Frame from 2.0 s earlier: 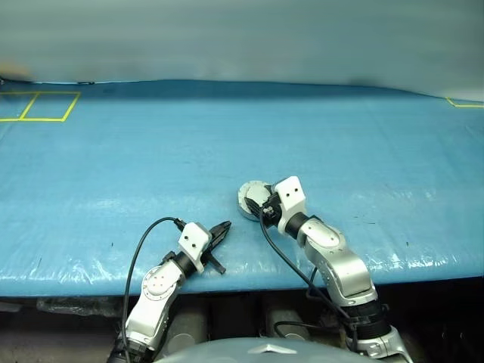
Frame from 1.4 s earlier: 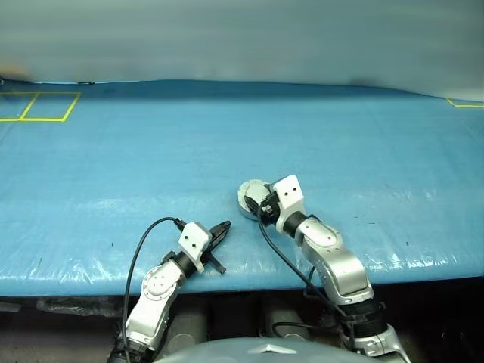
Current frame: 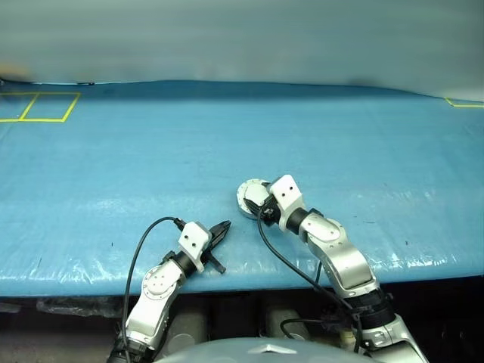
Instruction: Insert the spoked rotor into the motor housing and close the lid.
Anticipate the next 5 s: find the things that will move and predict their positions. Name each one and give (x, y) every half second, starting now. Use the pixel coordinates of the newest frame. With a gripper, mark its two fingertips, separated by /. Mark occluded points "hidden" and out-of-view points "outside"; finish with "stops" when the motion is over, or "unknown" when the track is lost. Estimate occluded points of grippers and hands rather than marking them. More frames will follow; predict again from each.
left gripper: (229, 220)/(231, 222) (226, 208)/(228, 210) (222, 193)/(224, 195) (240, 188)/(241, 190) (243, 193)/(245, 195) (245, 195)/(247, 197) (246, 194)/(247, 197) (240, 195)/(240, 198) (238, 194)/(237, 198) (236, 197)/(235, 200) (220, 199)/(219, 203)
right gripper: (244, 198)/(262, 183) (244, 198)/(262, 184) (244, 199)/(263, 186) (243, 200)/(262, 188) (248, 208)/(270, 196) (259, 226)/(286, 217) (262, 204)/(266, 216) (265, 201)/(267, 212) (261, 206)/(262, 216) (258, 206)/(260, 216) (260, 198)/(262, 209)

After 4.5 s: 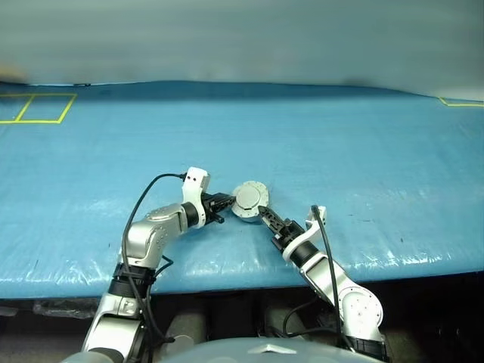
round silver lid: (250, 198) (251, 191) (237, 172) (228, 175) (227, 179) (221, 185) (230, 160) (237, 138) (219, 144) (208, 154) (217, 153)
cylindrical metal motor housing: (250, 203) (251, 197) (237, 176) (228, 180) (227, 184) (221, 189) (230, 165) (236, 143) (218, 148) (208, 158) (217, 157)
left gripper: (236, 197)/(235, 200) (220, 199)/(219, 203) (223, 193)/(221, 212) (228, 180)/(231, 200) (222, 175)/(226, 197) (232, 180)/(229, 201) (241, 158)/(236, 176) (249, 138)/(243, 154) (239, 134)/(232, 151) (218, 160)/(204, 175) (185, 201)/(212, 209)
right gripper: (258, 206)/(260, 216) (260, 198)/(262, 209) (248, 180)/(250, 191) (238, 183)/(241, 194) (238, 187)/(240, 198) (233, 192)/(237, 203) (238, 207)/(256, 207) (244, 220)/(272, 211) (244, 222)/(273, 212) (238, 224)/(267, 214) (253, 221)/(283, 213)

